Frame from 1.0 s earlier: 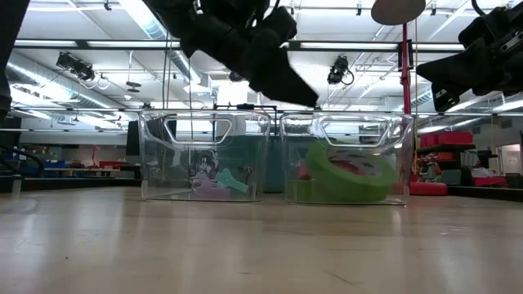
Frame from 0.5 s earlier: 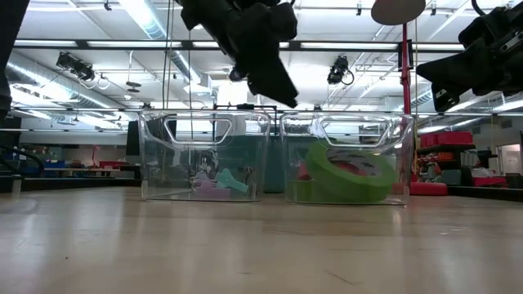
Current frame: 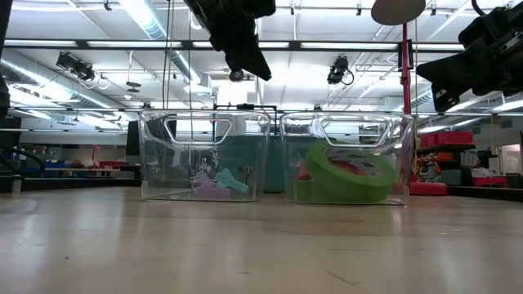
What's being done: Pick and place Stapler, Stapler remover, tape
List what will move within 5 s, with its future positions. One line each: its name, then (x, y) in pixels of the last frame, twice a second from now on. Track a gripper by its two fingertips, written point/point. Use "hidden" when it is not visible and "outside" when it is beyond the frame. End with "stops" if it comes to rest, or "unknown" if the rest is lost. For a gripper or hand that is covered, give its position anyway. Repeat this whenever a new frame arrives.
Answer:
robot's left gripper: (268, 77)/(268, 75) (243, 61)/(243, 61) (187, 77)/(187, 77) (146, 105)/(146, 105) (119, 113)/(118, 113) (114, 103)/(114, 103) (125, 86)/(125, 86) (130, 70)/(130, 70) (130, 64)/(129, 63) stops

